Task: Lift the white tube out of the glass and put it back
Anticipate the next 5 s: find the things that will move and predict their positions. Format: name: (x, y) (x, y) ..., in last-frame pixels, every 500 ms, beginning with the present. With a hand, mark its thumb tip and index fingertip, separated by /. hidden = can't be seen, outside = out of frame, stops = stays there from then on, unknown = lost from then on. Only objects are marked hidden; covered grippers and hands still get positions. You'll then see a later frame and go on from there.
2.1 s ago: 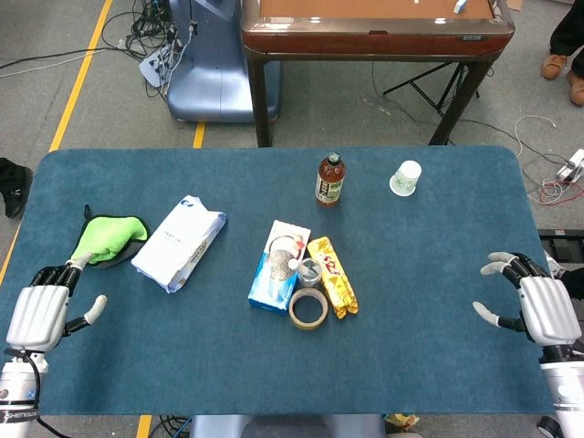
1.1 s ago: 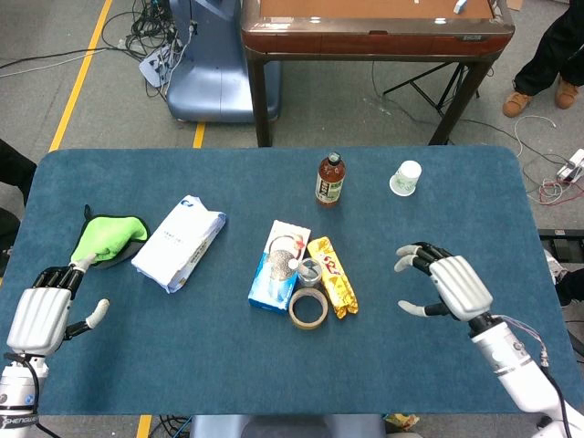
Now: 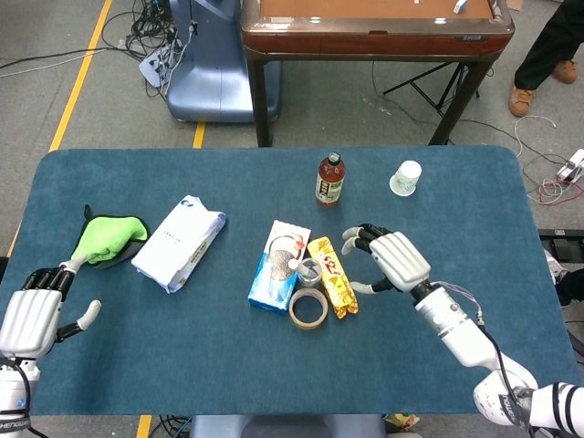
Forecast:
clear test tube with white cap: (302, 269) (302, 269) (302, 269) (302, 269) (302, 269) (302, 269) (302, 270) (302, 268) (305, 265) (310, 258) (316, 247)
right robot hand: (351, 285)/(343, 252) (336, 286)/(328, 254) (318, 284)/(310, 256) (306, 279)/(301, 256) (303, 278)/(299, 258) (303, 277)/(298, 260) (303, 275)/(299, 263) (303, 274)/(299, 263) (305, 271)/(301, 259) (310, 265)/(307, 251) (316, 255)/(313, 242)

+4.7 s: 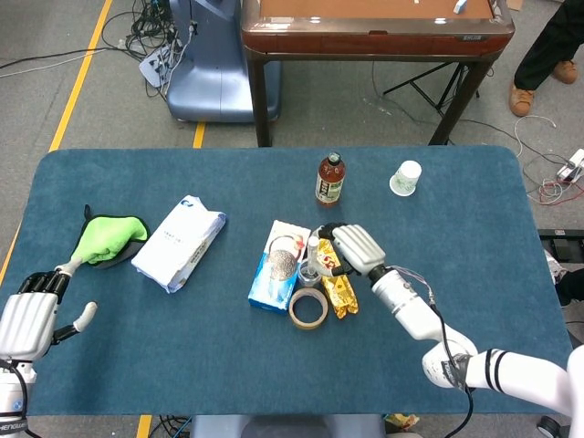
clear test tube with white cap: (312, 255) (318, 242) (324, 229) (326, 225) (331, 226) (336, 225) (346, 226) (363, 228) (363, 235) (372, 232) (375, 235)
left robot hand: (93, 304)/(81, 258) (95, 303)/(83, 257) (96, 303)/(84, 257) (98, 302)/(86, 256) (99, 301)/(88, 255) (101, 302)/(90, 256) (104, 302)/(93, 256) stops
right robot hand: (312, 262)/(309, 247) (319, 250)/(316, 239) (323, 239)/(320, 230) (325, 235)/(322, 226) (330, 235)/(326, 225) (335, 234)/(332, 223) (345, 234)/(342, 223) (361, 236)/(359, 224) (362, 244)/(359, 232) (371, 241)/(369, 229) (372, 244)/(370, 232)

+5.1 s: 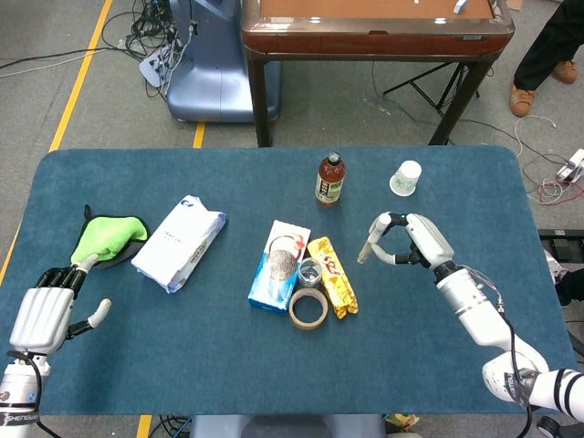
clear test tube with white cap: (375, 236) (373, 239) (383, 236) (381, 239) (370, 241) (340, 244) (316, 245) (315, 249) (314, 255) (318, 261) (317, 266)
right robot hand: (372, 245)/(370, 233) (371, 245)/(369, 235) (382, 245)/(381, 233) (380, 247)/(378, 234) (368, 250)/(366, 237) (338, 252)/(335, 240) (315, 254)/(311, 240) (314, 258)/(309, 245) (314, 264)/(309, 249) (315, 276)/(307, 237) (359, 257)/(355, 214)

